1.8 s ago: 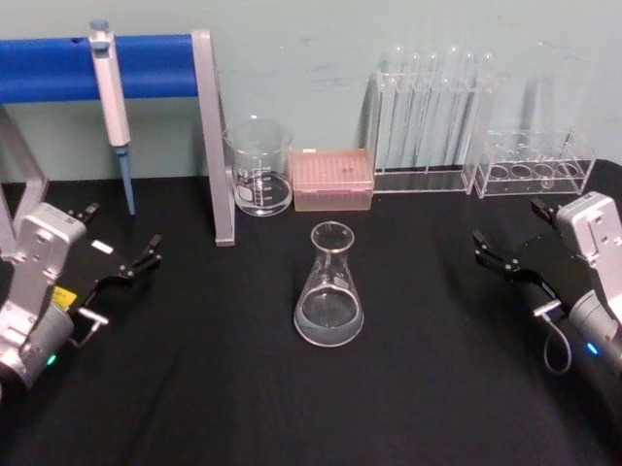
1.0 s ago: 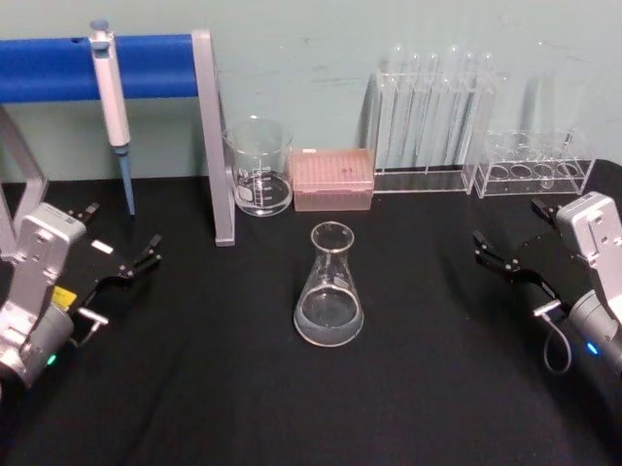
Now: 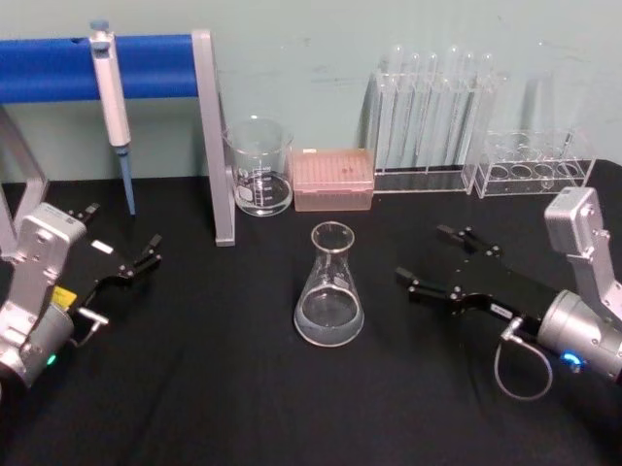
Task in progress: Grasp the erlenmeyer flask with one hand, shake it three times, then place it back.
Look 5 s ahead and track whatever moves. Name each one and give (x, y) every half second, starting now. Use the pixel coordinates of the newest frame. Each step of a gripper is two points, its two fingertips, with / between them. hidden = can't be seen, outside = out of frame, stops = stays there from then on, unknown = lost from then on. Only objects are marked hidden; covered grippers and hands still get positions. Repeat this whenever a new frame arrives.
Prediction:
glass erlenmeyer flask: (329, 290) (329, 290) (329, 290) (329, 290) (329, 290) (329, 290) (329, 290) (331, 285) (338, 262) (345, 237) (348, 220)
robot's right gripper: (405, 273)/(445, 233) (360, 282)/(395, 239) (328, 282)/(361, 239) (309, 275)/(342, 232) (302, 271)/(336, 227) (303, 268)/(334, 230) (310, 259)/(326, 238) (312, 256)/(328, 237) (320, 229)/(336, 210) (329, 193)/(347, 174) (333, 180)/(353, 161)

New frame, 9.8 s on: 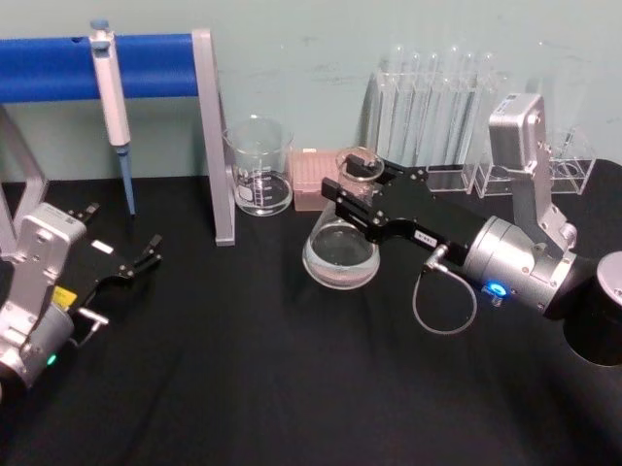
glass erlenmeyer flask: (346, 225) (324, 246) (299, 272) (271, 307) (279, 299) (332, 253) (386, 206) (363, 220) (341, 234) (314, 253) (277, 292)
robot's right gripper: (331, 185)/(351, 166) (323, 193)/(342, 173) (277, 235)/(293, 211) (243, 279)/(256, 250) (252, 264)/(265, 236) (313, 199)/(332, 178) (374, 165)/(395, 149) (389, 162)/(411, 146) (353, 174)/(373, 157) (294, 214)/(312, 191) (251, 260)/(264, 232)

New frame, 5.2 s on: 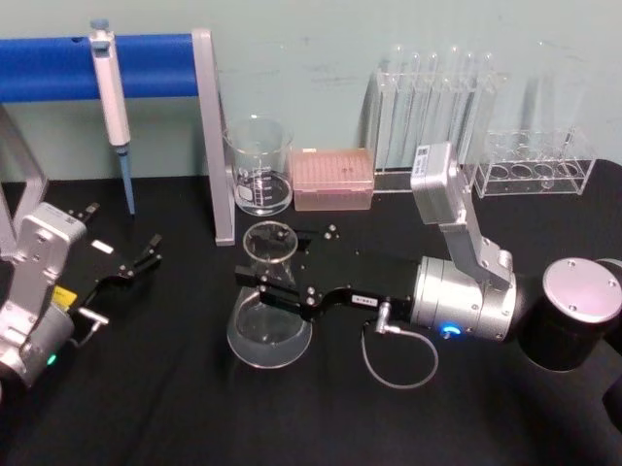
glass erlenmeyer flask: (270, 301) (281, 288) (340, 233) (388, 208) (393, 207) (375, 215) (334, 235) (315, 252) (312, 268) (313, 282) (314, 292)
robot's right gripper: (244, 270)/(257, 241) (255, 258)/(268, 230) (319, 197)/(338, 177) (374, 169)/(396, 152) (400, 161)/(423, 146) (362, 173)/(383, 156) (310, 200)/(330, 180) (296, 214)/(314, 193) (291, 232)/(308, 211) (295, 247)/(311, 227) (294, 258)/(311, 239)

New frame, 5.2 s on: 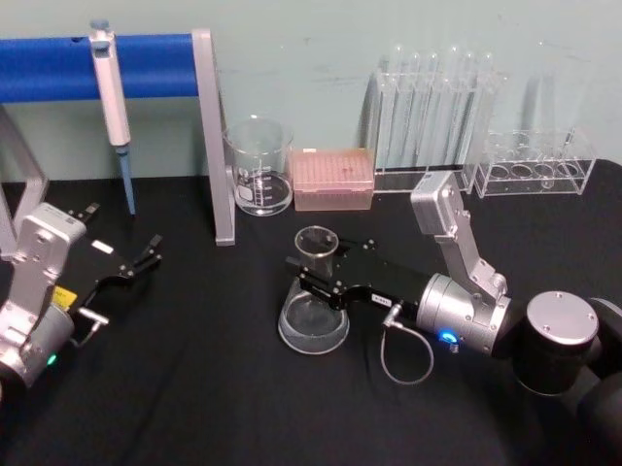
robot's right gripper: (295, 262)/(311, 243) (295, 264)/(311, 245) (290, 272)/(316, 240) (286, 277)/(322, 235) (311, 290)/(345, 246) (374, 262)/(413, 222) (419, 205)/(474, 188) (409, 244)/(461, 229) (405, 253)/(457, 236) stops

